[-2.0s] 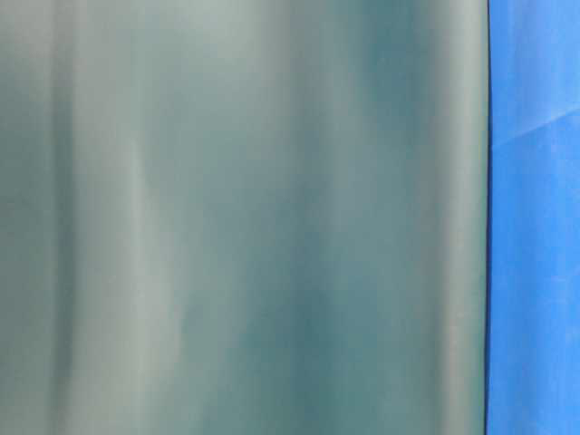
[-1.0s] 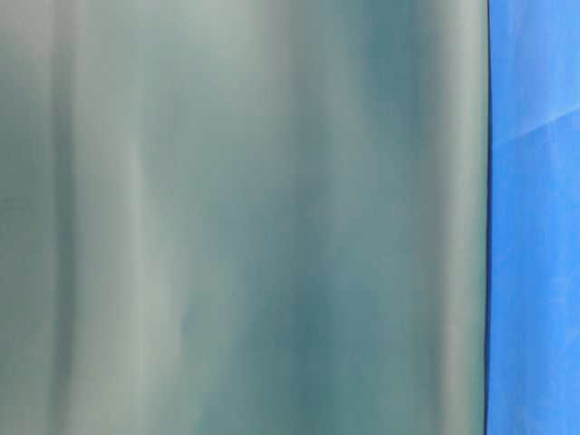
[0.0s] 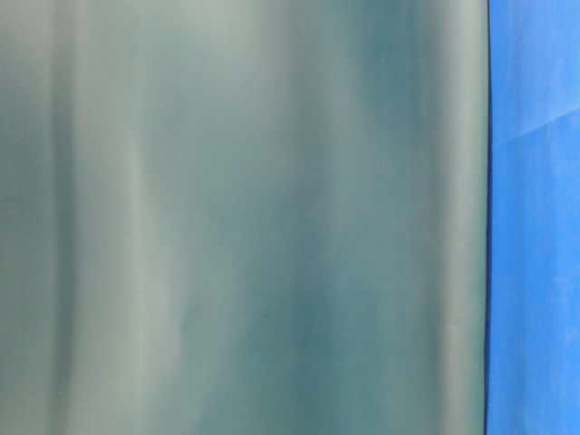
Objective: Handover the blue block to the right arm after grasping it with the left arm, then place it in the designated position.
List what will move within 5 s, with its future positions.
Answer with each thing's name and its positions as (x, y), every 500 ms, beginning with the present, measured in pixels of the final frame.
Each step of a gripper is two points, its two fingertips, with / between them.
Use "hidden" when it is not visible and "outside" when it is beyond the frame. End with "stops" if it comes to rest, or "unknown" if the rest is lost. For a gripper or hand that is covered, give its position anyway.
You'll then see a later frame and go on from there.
robot's left gripper: outside (176, 330)/(132, 361) (198, 193)/(162, 185) (234, 185)/(204, 173) (313, 182)/(306, 169) (324, 189)/(323, 178) (322, 187)/(320, 174) (322, 186)/(320, 174) (354, 180)/(362, 166) (513, 183)/(565, 162) outside

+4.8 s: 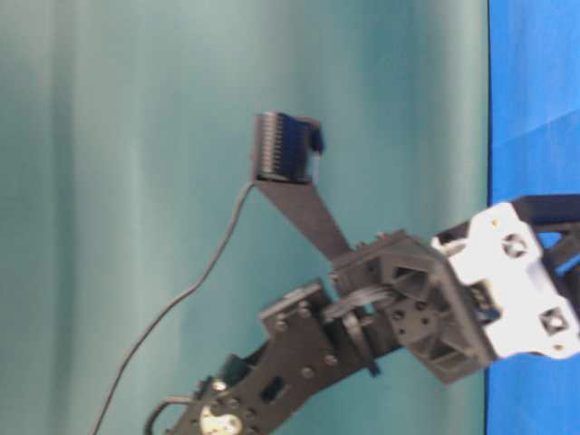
blue block: hidden hidden hidden hidden hidden (380, 252) (289, 249) (225, 247) stops
robot's left gripper: outside outside outside outside outside (455, 214)/(473, 211) (290, 223)/(281, 224) (236, 217)/(220, 219) stops

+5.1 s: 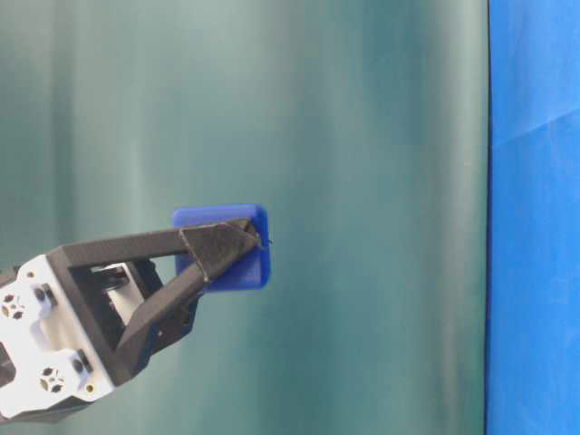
blue block: (222, 247) (218, 254) (167, 282) (149, 283) stops
robot's left gripper: (238, 219)/(222, 220) (231, 224)/(213, 226) (173, 250)/(143, 259) (145, 252)/(111, 264) stops

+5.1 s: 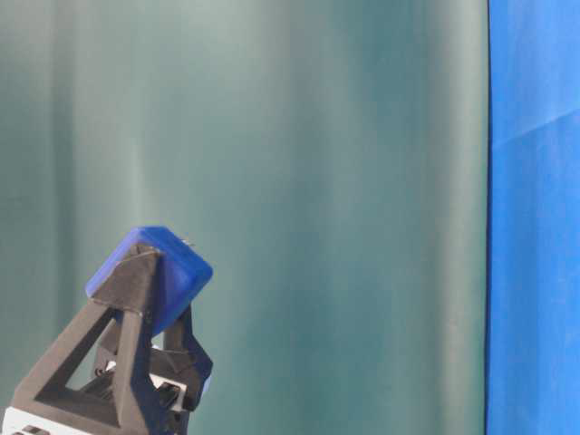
blue block: (150, 280) (149, 280) (149, 281) (149, 281) (150, 281) (150, 281) (150, 282) (150, 283) (165, 196) (149, 94) (149, 67)
robot's left gripper: (144, 251)/(109, 262) (144, 251)/(109, 262) (144, 251)/(109, 262) (145, 251)/(110, 261) (145, 251)/(110, 262) (149, 253)/(115, 264) (149, 250)/(114, 261) (153, 242)/(88, 262) (151, 255)/(83, 279) (155, 287)/(89, 322) (152, 293)/(86, 329)
robot's right gripper: outside outside (157, 77)/(31, 115) (161, 210)/(35, 241) (159, 252)/(34, 279) (132, 260)/(68, 275) (137, 259)/(73, 274) (137, 260)/(74, 275) (159, 195)/(99, 214) (143, 66)/(88, 87) (143, 52)/(94, 76)

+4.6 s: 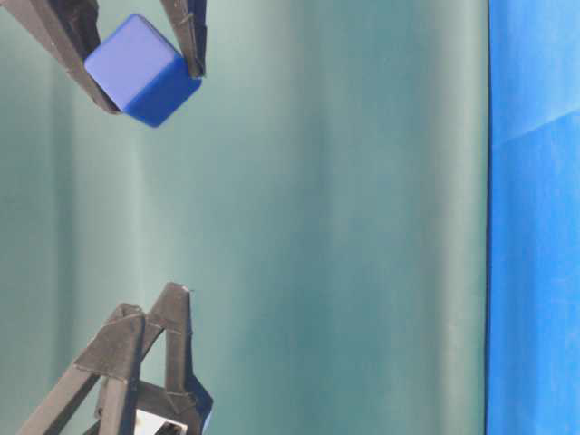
blue block: (143, 71) (151, 66) (162, 61) (181, 57) (182, 56) (183, 56) (210, 46) (247, 23) (295, 9) (376, 51) (440, 83)
robot's right gripper: (142, 55)/(88, 77) (140, 50)/(101, 75) (117, 47)/(131, 70) (135, 47)/(154, 66) (138, 48)/(156, 67) (136, 47)/(155, 66) (159, 44)/(174, 61) outside/(250, 17) outside/(253, 15) (294, 37)/(295, 54) (457, 145)/(445, 150)

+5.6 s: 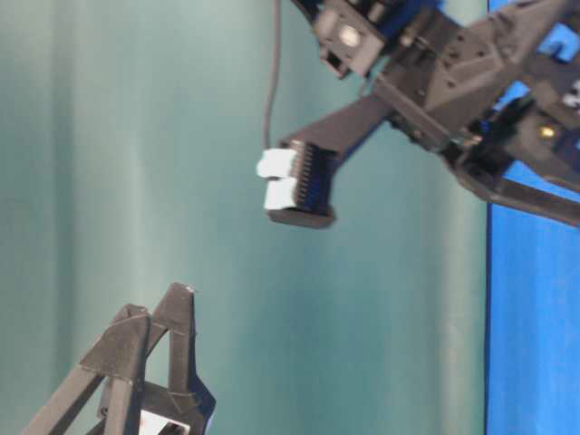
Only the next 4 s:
robot's left gripper: (156, 292)/(91, 329) (158, 292)/(94, 329) (162, 293)/(98, 329) (162, 293)/(99, 329) (164, 293)/(102, 329) stops
robot's right gripper: outside/(565, 247) outside outside outside (549, 249)/(513, 227) (316, 149)/(326, 144) (220, 65)/(247, 72) (195, 60)/(226, 71) (106, 68)/(159, 94)

